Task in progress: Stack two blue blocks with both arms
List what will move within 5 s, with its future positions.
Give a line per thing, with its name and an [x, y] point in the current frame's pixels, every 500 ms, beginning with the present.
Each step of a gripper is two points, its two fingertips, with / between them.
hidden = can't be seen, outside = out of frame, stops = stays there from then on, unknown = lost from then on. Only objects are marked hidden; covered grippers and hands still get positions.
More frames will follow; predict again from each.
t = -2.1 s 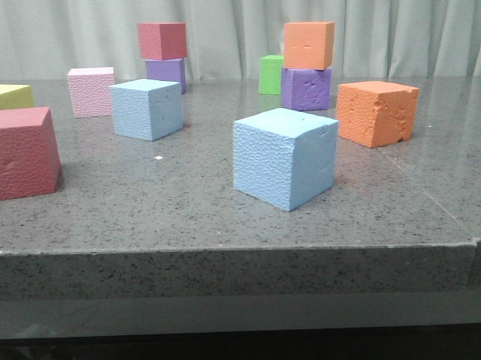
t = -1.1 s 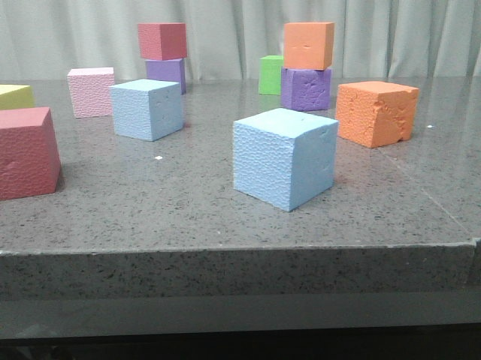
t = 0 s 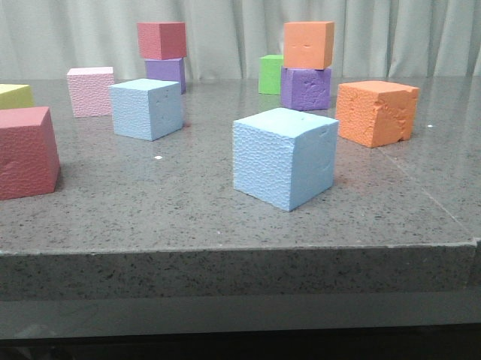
light blue foam block: [286, 158] [286, 158] [286, 158] [286, 158] [286, 158] [286, 158] [286, 158] [285, 158] [275, 152] [230, 138] [228, 161]
robot's right gripper: outside outside outside outside outside outside [247, 93]/[301, 88] [240, 118]/[290, 111] [239, 105]/[280, 100] [187, 95]/[232, 89] [181, 124]/[235, 113]

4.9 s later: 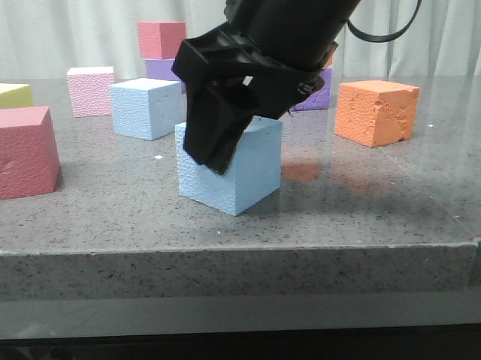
light blue foam block: [147, 109] [147, 109] [147, 109] [147, 109] [147, 109] [147, 109] [147, 109] [147, 109] [147, 109] [145, 108] [140, 77]
robot's left gripper: outside outside outside outside outside outside outside outside [137, 41]/[179, 47] [143, 59]/[178, 65] [139, 42]/[164, 46]
robot's right gripper: [184, 122]/[232, 113] [164, 25]/[227, 30] outside outside outside outside outside outside outside stops

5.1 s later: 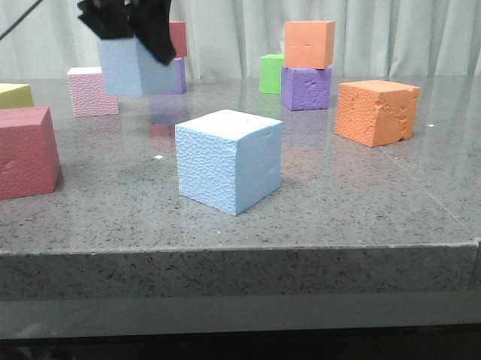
light blue foam block: [138, 65] [163, 14] [199, 19] [220, 54] [224, 71] [228, 88] stops
robot's left gripper: [141, 16]/[166, 17] outside outside outside [229, 10]/[270, 5] outside outside outside outside outside outside

